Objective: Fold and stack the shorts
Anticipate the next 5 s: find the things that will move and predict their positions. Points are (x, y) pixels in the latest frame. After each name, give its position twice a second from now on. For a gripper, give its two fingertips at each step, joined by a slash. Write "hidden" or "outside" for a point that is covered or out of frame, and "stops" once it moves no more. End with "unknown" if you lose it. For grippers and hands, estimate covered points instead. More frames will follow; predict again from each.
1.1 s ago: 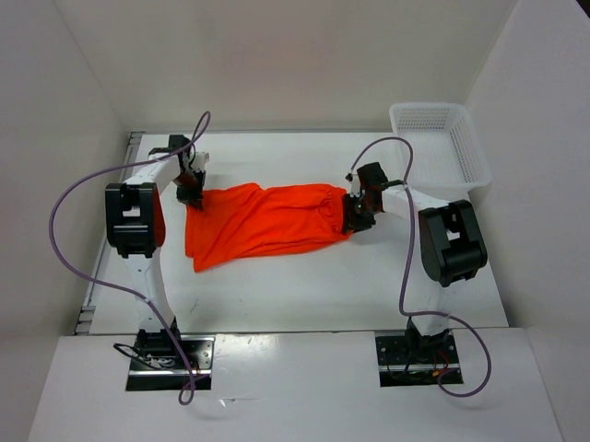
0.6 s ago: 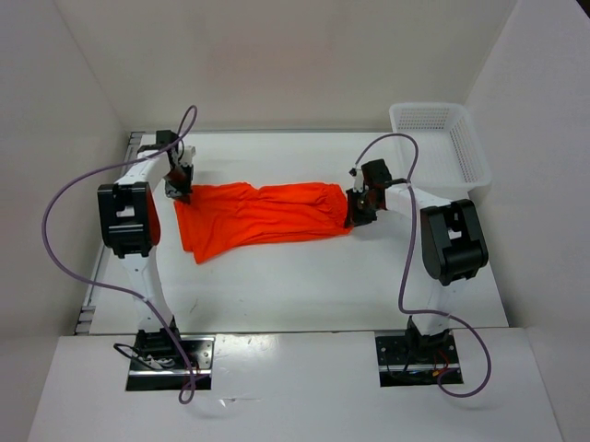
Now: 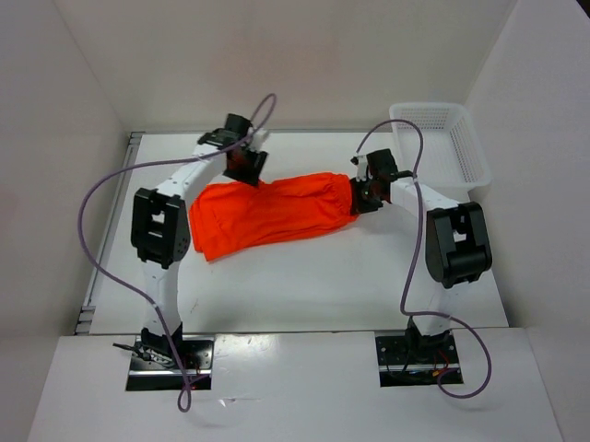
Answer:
orange shorts: (268, 213) (299, 202) (329, 191) (339, 190) (337, 189) (334, 191) (333, 188) (321, 196) (297, 214) (293, 217) (293, 217)
robot's left gripper: (239, 180)/(256, 186) (284, 182)/(299, 189) (262, 185)/(280, 191) (272, 191)/(291, 196) (267, 191)/(287, 196) (269, 161)/(289, 168) (296, 179)/(314, 188) (300, 186)/(305, 188) (261, 203)/(269, 205) (242, 182)/(264, 188) (247, 225)/(267, 231)
robot's right gripper: (353, 212)/(354, 212) (378, 185)/(380, 185) (409, 151)/(411, 150) (342, 188)/(343, 186) (306, 204)/(316, 184) (318, 198)/(329, 181) (335, 215)/(344, 201) (320, 225)/(320, 225) (288, 241)/(292, 228) (314, 182)/(323, 174) (318, 193)/(326, 186)

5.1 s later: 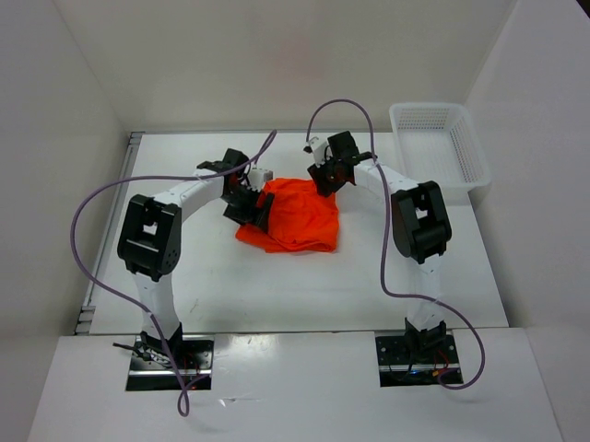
orange shorts: (293, 217) (294, 215) (295, 210) (296, 209) (296, 208) (296, 206) stops
robot's left gripper: (247, 225)/(267, 232) (263, 231)/(263, 231) (253, 230)/(253, 230) (248, 234)/(257, 238) (249, 185)/(271, 192) (264, 203)/(268, 204) (260, 181)/(263, 181) (257, 189)/(263, 190) (245, 186)/(265, 190) (165, 128)/(191, 130) (150, 190)/(175, 185)
robot's right gripper: (318, 193)/(326, 187) (322, 194)/(322, 194) (327, 171)/(327, 171) (321, 175)/(330, 170) (325, 188)/(335, 176) (326, 236)/(330, 224) (332, 229)/(332, 229) (325, 228)/(331, 212) (347, 177)/(367, 156) (410, 179)/(442, 172) (417, 191)/(451, 189)

